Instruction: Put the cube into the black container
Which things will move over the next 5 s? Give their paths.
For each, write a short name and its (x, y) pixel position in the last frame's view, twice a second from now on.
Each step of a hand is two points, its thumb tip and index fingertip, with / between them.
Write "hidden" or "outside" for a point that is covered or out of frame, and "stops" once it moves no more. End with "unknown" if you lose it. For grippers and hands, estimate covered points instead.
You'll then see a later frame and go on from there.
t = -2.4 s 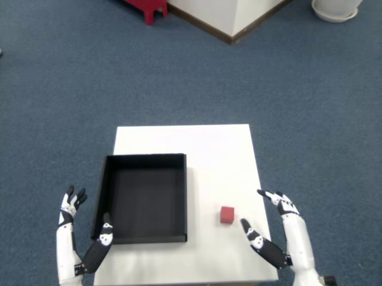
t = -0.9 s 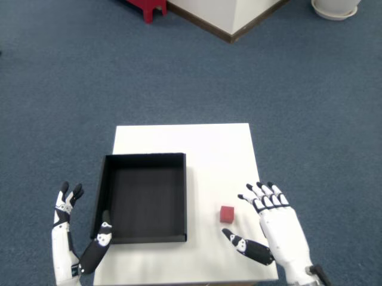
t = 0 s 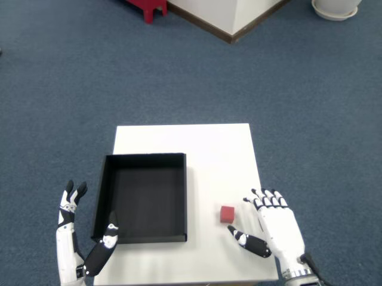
hand on the left: (113, 212)/(71, 181) (118, 212)/(73, 179) (125, 214)/(80, 179) (128, 212)/(84, 177) (125, 213)/(81, 177) (123, 214)/(80, 177) (124, 216)/(80, 180) (124, 218)/(80, 182) (124, 219)/(81, 183) (125, 219)/(82, 182) (124, 218)/(83, 180)
hand on the right: (229, 226)/(244, 200) (229, 234)/(244, 208) (230, 233)/(246, 209) (227, 231)/(244, 207) (215, 232)/(229, 206) (209, 233)/(222, 205) (214, 233)/(225, 206) (218, 233)/(229, 207) (222, 234)/(232, 210) stops

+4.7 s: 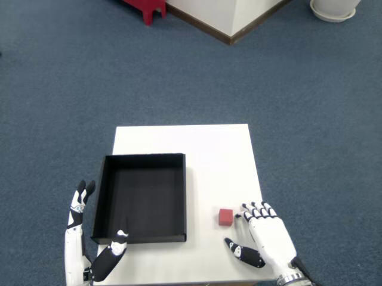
red cube: (226, 217) (225, 217) (224, 219) (224, 219) (223, 221) (222, 223) (220, 227) (222, 228) (223, 228) (224, 223) (208, 215)
hand on the right: (226, 239)/(236, 216) (221, 234)/(232, 210) (218, 232)/(228, 209) (218, 231)/(228, 207) (217, 234)/(227, 210) (214, 234)/(223, 212) (215, 233)/(224, 218) (216, 234)/(227, 221) (217, 235)/(228, 221) (218, 230)/(230, 216) (202, 223)/(214, 207)

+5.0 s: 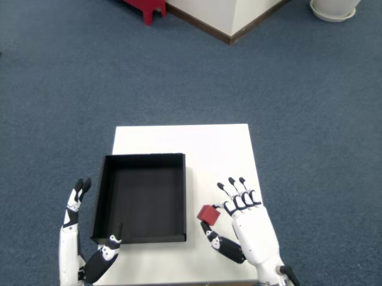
red cube: (208, 215) (189, 206) (170, 196) (151, 187) (145, 189) (140, 190) (138, 189) (152, 180) (156, 177) stops
hand on the left: (120, 225)/(81, 179) (116, 227)/(76, 184) (113, 230)/(71, 189) (109, 233)/(66, 194) (109, 234)/(66, 195) (108, 235)/(66, 196) (107, 235)/(66, 196) (106, 233)/(64, 193) (103, 232)/(60, 193) (100, 231)/(55, 192) (97, 230)/(52, 192)
hand on the right: (202, 223)/(214, 207) (183, 214)/(194, 197) (164, 206)/(175, 187) (145, 197)/(155, 176) (140, 199)/(148, 176) (135, 201)/(140, 176) (132, 202)/(134, 174) (134, 199)/(136, 170) (185, 204)/(184, 175) (247, 210)/(242, 183) (297, 214)/(289, 190)

